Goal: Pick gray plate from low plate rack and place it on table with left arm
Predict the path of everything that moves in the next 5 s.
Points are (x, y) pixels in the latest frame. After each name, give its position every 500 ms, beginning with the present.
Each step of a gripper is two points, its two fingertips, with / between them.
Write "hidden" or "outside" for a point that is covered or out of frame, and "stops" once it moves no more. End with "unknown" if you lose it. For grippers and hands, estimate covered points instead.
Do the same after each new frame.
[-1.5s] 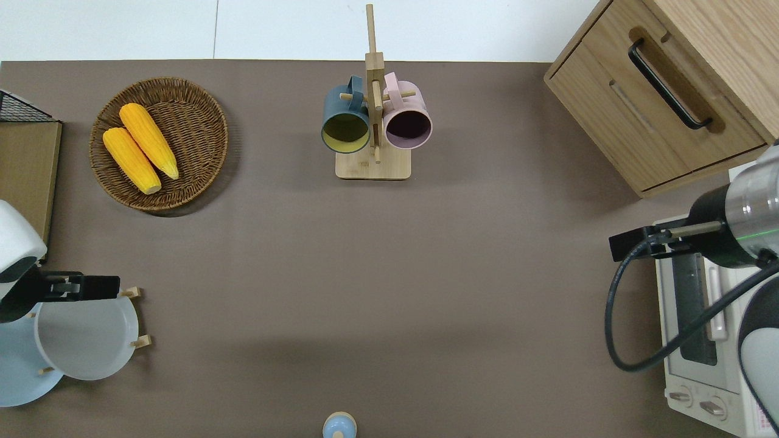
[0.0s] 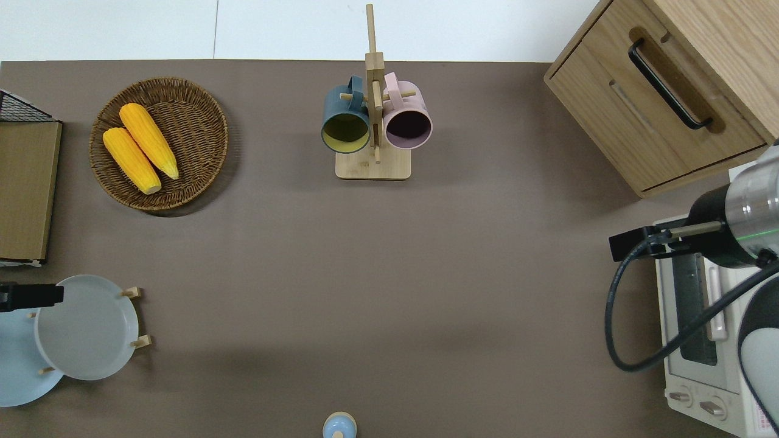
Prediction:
gray plate: (88, 327) (88, 327) (88, 327) (88, 327) (88, 327) (88, 327) (92, 326) (89, 326) (76, 327) (54, 328) (78, 326)
left gripper: (63, 293)/(61, 296) (65, 301)/(62, 303) (66, 309)/(63, 311) (68, 317)/(65, 318) (89, 323)/(82, 324) (97, 326)/(89, 327) (85, 326)/(81, 327) (79, 325)/(76, 326) (64, 324)/(62, 325) (39, 323)/(38, 324) (61, 322)/(59, 323)

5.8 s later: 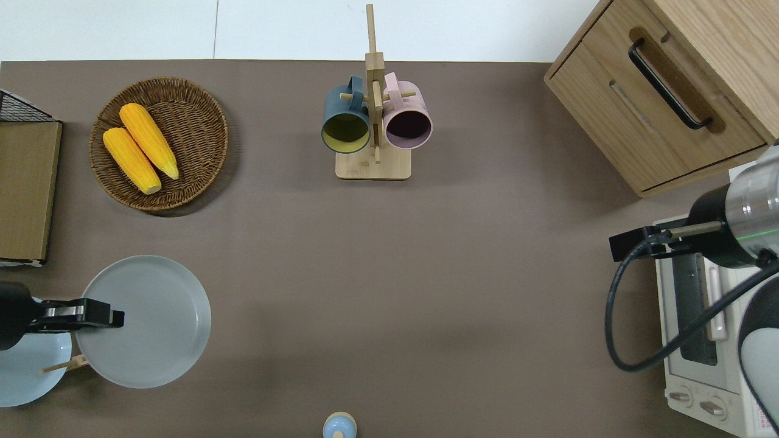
gray plate: (144, 321) (183, 322) (205, 324) (218, 331) (226, 335) (229, 335) (227, 332) (222, 326) stops
left gripper: (124, 319)/(121, 320) (165, 320)/(161, 321) (189, 321)/(185, 323) (203, 327)/(199, 328) (211, 331)/(207, 331) (216, 332)/(211, 332) (217, 328)/(210, 329) (204, 315)/(199, 316) (179, 292)/(175, 294) (142, 271)/(139, 273) (88, 266)/(85, 267)

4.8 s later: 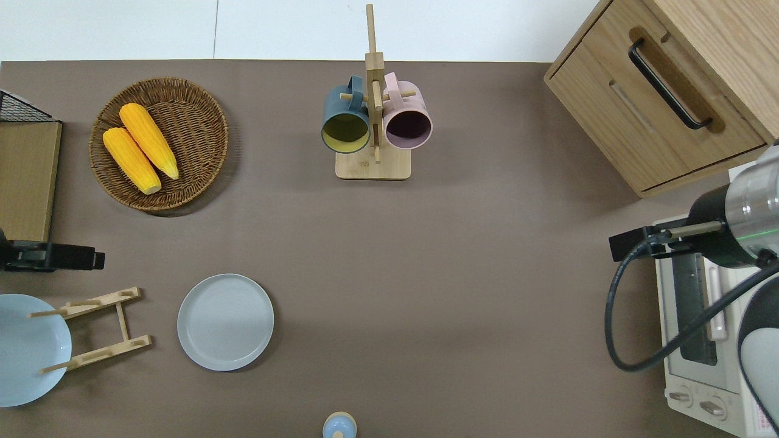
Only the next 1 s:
left gripper: (103, 260)/(101, 262) (79, 269)/(76, 270) (113, 255)/(111, 258)

